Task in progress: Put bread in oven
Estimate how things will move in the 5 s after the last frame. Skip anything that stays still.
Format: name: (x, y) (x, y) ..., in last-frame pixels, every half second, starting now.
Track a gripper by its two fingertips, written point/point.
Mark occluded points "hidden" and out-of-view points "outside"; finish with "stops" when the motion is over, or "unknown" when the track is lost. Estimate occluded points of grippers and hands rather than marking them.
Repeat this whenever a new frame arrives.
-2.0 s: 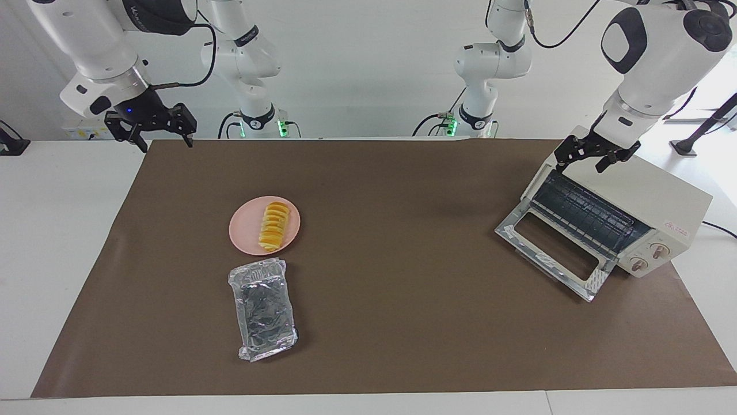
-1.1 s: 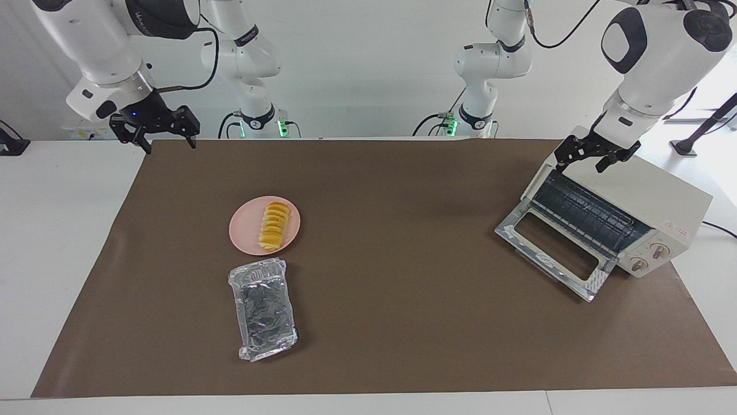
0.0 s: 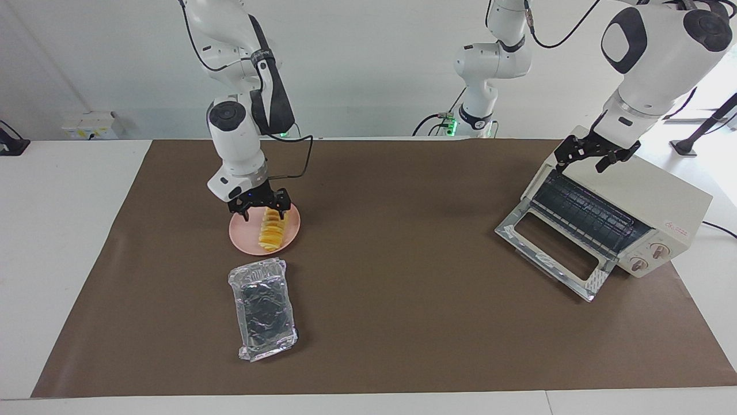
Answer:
yellow ridged bread loaf: (274, 226) (274, 226) (272, 227) (269, 228) (260, 231) (252, 258) (263, 293) (271, 305) stops
robot's right gripper: (247, 218)/(280, 217) (253, 229)/(284, 227) (262, 232)/(278, 231) (267, 232)/(272, 232) (257, 230)/(260, 230) (247, 257)/(251, 256) (258, 298)/(262, 297) (269, 310)/(272, 309) (259, 304)/(279, 294) (226, 303)/(262, 288) (212, 317)/(247, 301)

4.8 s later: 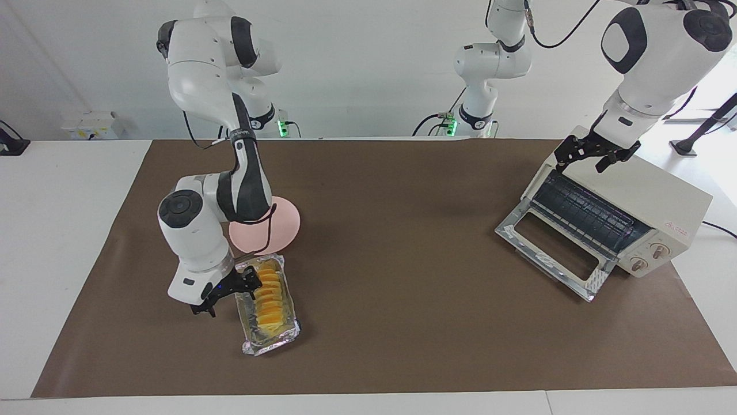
yellow ridged bread loaf: (268, 300) (268, 300) (268, 300) (268, 293) (293, 271) (366, 248) (403, 244) stops
aluminium foil tray: (267, 304) (267, 304) (266, 304) (268, 298) (291, 276) (365, 250) (404, 245) stops
robot's left gripper: (562, 170)/(599, 169) (562, 170)/(599, 169) (562, 170)/(599, 169) (562, 170)/(599, 169) (562, 170)/(599, 169) (562, 170)/(599, 169) (562, 170)/(599, 169) (562, 170)/(599, 169) (560, 170)/(598, 169) (518, 173)/(557, 172) (419, 197)/(454, 195)
robot's right gripper: (214, 313)/(250, 298) (214, 318)/(245, 304) (238, 311)/(244, 309) (241, 306)/(242, 306) (261, 280)/(262, 280) (343, 247)/(344, 247) (377, 245)/(378, 245) (383, 246)/(383, 246) (372, 245)/(389, 244) (327, 237)/(361, 239) (243, 235)/(280, 232)

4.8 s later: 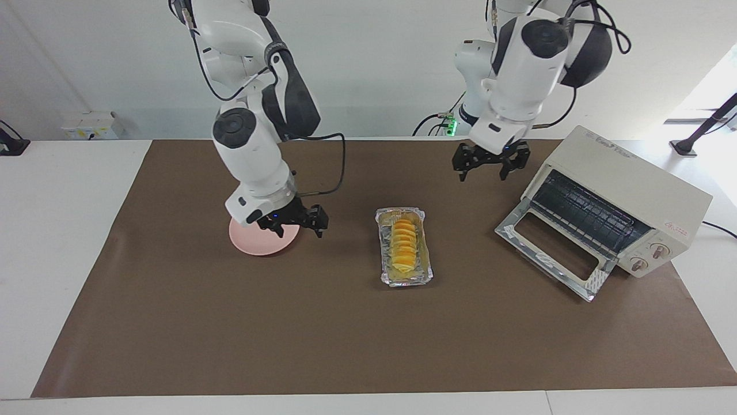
yellow ridged bread loaf: (404, 247) (404, 247) (404, 247) (404, 247) (404, 247) (412, 246) (455, 245) (521, 243) (554, 228) (563, 217) (570, 214)
aluminium foil tray: (404, 247) (404, 247) (404, 247) (404, 247) (405, 247) (414, 246) (460, 245) (530, 246) (564, 233) (571, 219) (578, 216)
robot's left gripper: (465, 180)/(502, 178) (386, 209)/(420, 207) (365, 231)/(394, 229) (368, 239)/(392, 237) (373, 243)/(388, 242) (382, 243)/(383, 243) (424, 246)/(424, 245) (509, 260)/(510, 259) (545, 244)/(545, 243) (548, 228)/(548, 228) (561, 225)/(561, 225)
robot's right gripper: (282, 235)/(318, 235) (205, 234)/(243, 228) (163, 203)/(204, 195) (137, 153)/(179, 146) (133, 164)/(176, 158) (136, 161)/(179, 154) stops

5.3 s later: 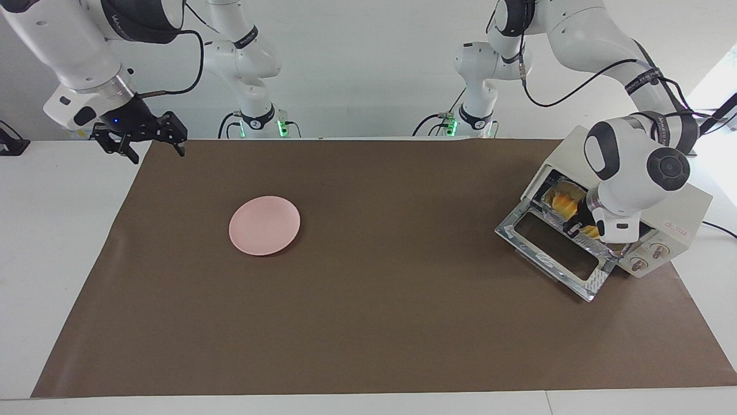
robot's left gripper: (570, 227)/(570, 227) (573, 227)/(574, 227) (572, 225)/(572, 225) (568, 231)/(583, 216) (565, 237)/(587, 216) (573, 237)/(599, 218) (615, 211)/(646, 199) (629, 178)/(662, 167) (586, 181)/(623, 175) (562, 175)/(599, 171) (561, 175)/(598, 171)

